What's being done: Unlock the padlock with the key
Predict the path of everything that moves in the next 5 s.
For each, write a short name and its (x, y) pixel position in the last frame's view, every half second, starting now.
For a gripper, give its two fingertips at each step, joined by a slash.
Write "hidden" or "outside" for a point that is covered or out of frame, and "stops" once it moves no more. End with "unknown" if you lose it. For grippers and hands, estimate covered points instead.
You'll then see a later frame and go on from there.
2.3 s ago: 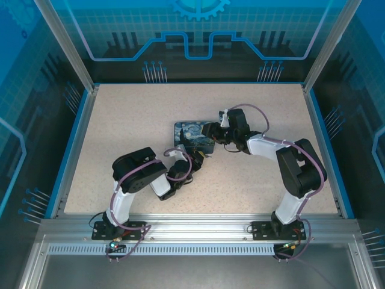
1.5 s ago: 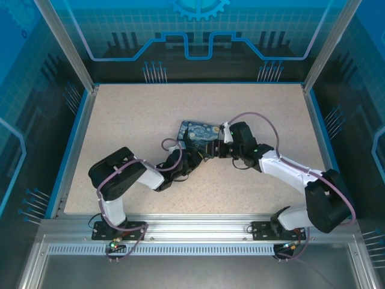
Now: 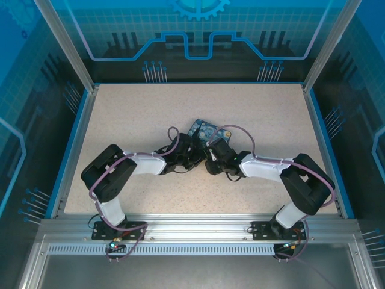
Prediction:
blue Starry Night tin box: (208, 140) (209, 140) (210, 140) (211, 140) (210, 140) (209, 140) (211, 139) (210, 141) (208, 137) (206, 129) (205, 125)
small brass padlock: (203, 157) (203, 157) (204, 157) (204, 157) (202, 158) (201, 159) (204, 158) (205, 158) (204, 153) (204, 147) (206, 144)
robot's left gripper: (205, 159)/(206, 158) (206, 158)/(207, 157) (207, 158)/(207, 157) (207, 158)/(208, 157) (207, 159)/(208, 158) (206, 158)/(206, 157) (207, 157)/(208, 157) (206, 158)/(207, 157) (195, 165)/(204, 158) (184, 154)/(200, 146) (177, 140)/(194, 132)
robot's right gripper: (209, 165)/(214, 163) (209, 161)/(210, 161) (208, 161)/(212, 160) (210, 162)/(216, 161) (208, 163)/(213, 160) (209, 159)/(211, 158) (212, 158)/(212, 158) (210, 157)/(219, 156) (207, 153)/(216, 154) (205, 142)/(214, 143) (214, 138)/(223, 141)

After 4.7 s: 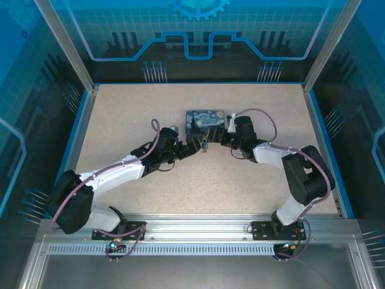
blue Starry Night tin box: (205, 126) (206, 125) (206, 125) (206, 125) (206, 125) (206, 125) (208, 130) (212, 135) (214, 136) stops
small brass padlock: (205, 144) (206, 143) (206, 143) (206, 143) (206, 143) (206, 144) (212, 150) (217, 155) (218, 155) (219, 155) (221, 152)
small silver key: (204, 151) (205, 149) (205, 149) hidden hidden hidden hidden (215, 161) (217, 161) (217, 161) (218, 157)
robot's left gripper: (181, 153)/(198, 145) (176, 133)/(193, 125) (177, 129)/(194, 121) (177, 129)/(194, 121) (176, 128)/(192, 120) (176, 128)/(192, 120) (176, 127)/(191, 119) (180, 135)/(198, 131) (180, 140)/(199, 138) stops
robot's right gripper: (209, 133)/(218, 136) (215, 144)/(223, 146) (208, 150)/(215, 151) (203, 145)/(210, 147) (203, 146)/(208, 146) (205, 148)/(206, 148) (211, 153)/(212, 153) (217, 157)/(218, 157) (218, 157)/(219, 157) (219, 157)/(219, 157) (221, 154)/(221, 154)

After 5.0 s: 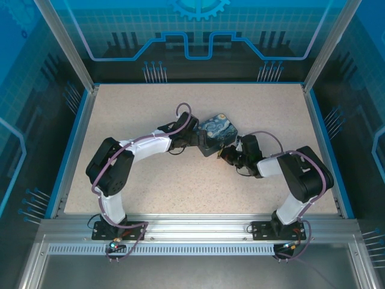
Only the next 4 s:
small brass padlock: (221, 152) (226, 145) (232, 143) (238, 143) (241, 148) (245, 153) (247, 155) stops
small silver key: (218, 157) (223, 151) (228, 148) (232, 146) (236, 151) (240, 156) (242, 160) stops
robot's left gripper: (183, 140)/(202, 139) (185, 139)/(204, 138) (187, 140)/(205, 138) (187, 140)/(205, 138) (184, 141)/(204, 140) (173, 132)/(194, 129) (140, 131)/(162, 128) (118, 136)/(140, 132) (121, 136)/(142, 134)
robot's right gripper: (221, 153)/(221, 154) (226, 146)/(226, 147) (227, 145)/(228, 146) (235, 142)/(236, 143) (242, 153)/(243, 155) (250, 150)/(261, 165) (268, 139)/(285, 153) (272, 137)/(294, 144) (257, 138)/(279, 139)

